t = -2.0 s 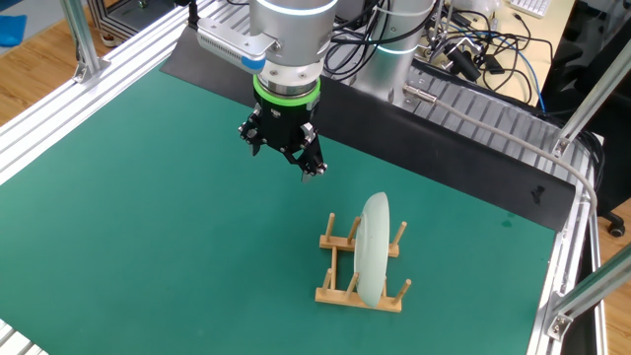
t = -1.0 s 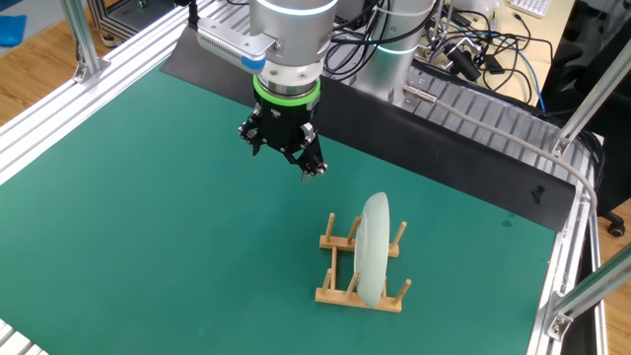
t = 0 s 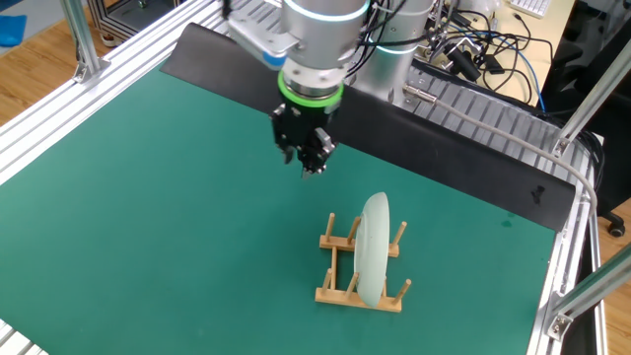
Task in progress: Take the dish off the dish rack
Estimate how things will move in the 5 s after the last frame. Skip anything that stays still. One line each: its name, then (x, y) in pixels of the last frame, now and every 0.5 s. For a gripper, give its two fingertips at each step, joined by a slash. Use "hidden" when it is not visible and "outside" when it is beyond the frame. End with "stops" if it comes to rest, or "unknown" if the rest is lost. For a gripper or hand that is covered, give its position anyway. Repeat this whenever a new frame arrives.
black two-finger gripper: (286, 163)/(306, 177) (314, 171)/(318, 173) (325, 174)/(329, 176) (328, 175)/(332, 177) (328, 175)/(332, 177) (328, 175)/(333, 177) (339, 177)/(344, 177) (367, 179)/(374, 181) (363, 187)/(380, 192) (368, 188)/(410, 203) (363, 188)/(424, 214)

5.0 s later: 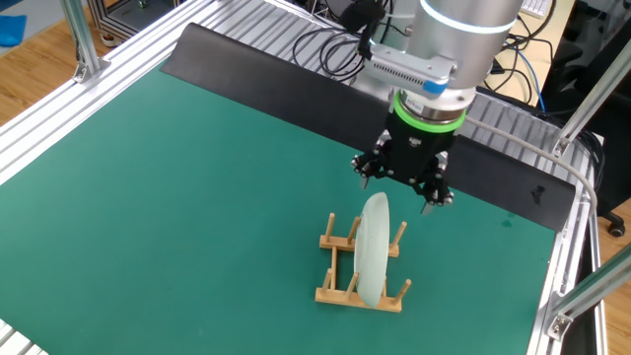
pale green plate: (372, 248) (372, 248) (372, 248) (375, 250) (378, 254) (378, 252) (378, 247) (380, 240) (380, 232) stops
wooden dish rack: (362, 268) (362, 268) (362, 268) (364, 270) (373, 276) stops
black two-finger gripper: (363, 188)/(424, 214) (364, 199)/(420, 222) (366, 206)/(415, 228) (370, 210)/(409, 227) (377, 216)/(394, 223) (374, 213)/(392, 220) (374, 208)/(392, 216) (374, 198)/(393, 206) (373, 184)/(391, 192) (375, 181)/(389, 188) (376, 180)/(388, 185)

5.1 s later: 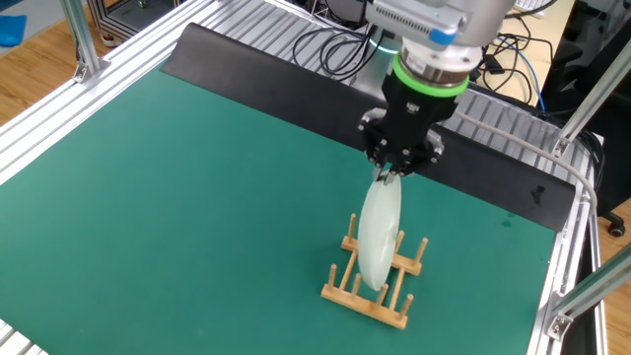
pale green plate: (380, 232) (390, 245) (406, 272) stops
black two-finger gripper: (377, 179)/(387, 184) (380, 174)/(385, 176) (378, 176)/(387, 180) (373, 178)/(397, 191) (384, 181)/(414, 199) (396, 184)/(431, 207) (400, 186)/(436, 211) (401, 188)/(437, 213) (401, 190)/(438, 212) (401, 192)/(442, 211) (420, 194)/(467, 222)

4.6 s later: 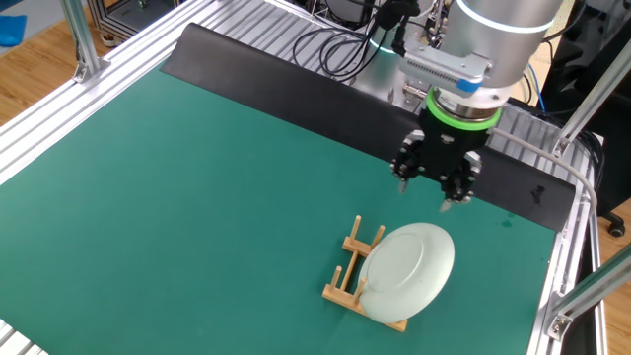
black two-finger gripper: (401, 192)/(442, 211) (425, 195)/(473, 224) (443, 206)/(490, 239) (445, 213)/(492, 247) (445, 218)/(493, 250) (445, 219)/(494, 250) (444, 219)/(494, 250) (443, 220)/(493, 251) (441, 222)/(490, 253) (432, 230)/(481, 262) (423, 239)/(472, 271)

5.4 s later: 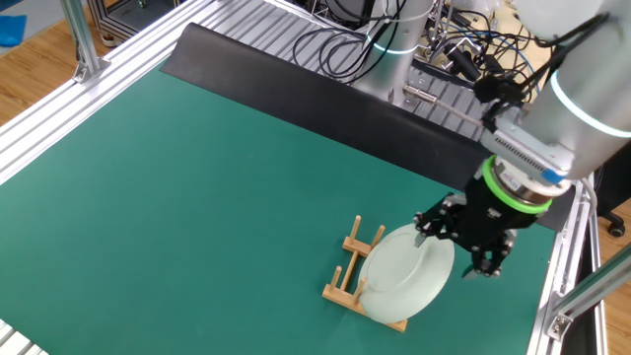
pale green plate: (406, 272) (406, 272) (405, 272) (399, 270) (392, 268) (386, 267) stops
black two-finger gripper: (416, 246)/(464, 278) (405, 250)/(453, 282) (395, 253)/(443, 284) (379, 250)/(428, 280) (369, 251)/(416, 277) (369, 253)/(401, 271) (374, 257)/(393, 268) (376, 253)/(393, 262) (377, 249)/(393, 256) (379, 246)/(392, 252) (381, 243)/(391, 248)

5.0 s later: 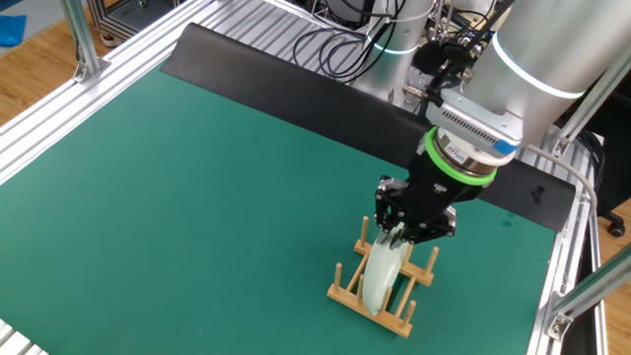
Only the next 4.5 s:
pale green plate: (385, 265) (388, 265) (394, 265) (398, 259) (398, 254) (416, 259) (433, 263) (442, 265) (449, 267) (451, 267)
wooden dish rack: (383, 282) (387, 282) (394, 284) (400, 285) (400, 284) (403, 287) (406, 290) stops
black two-finger gripper: (381, 243)/(391, 248) (382, 241)/(392, 247) (383, 239)/(392, 244) (384, 230)/(391, 235) (384, 223)/(391, 228) (384, 213)/(391, 217) (385, 203)/(391, 206) (385, 200)/(392, 204) (383, 201)/(395, 207) (375, 209)/(404, 224)

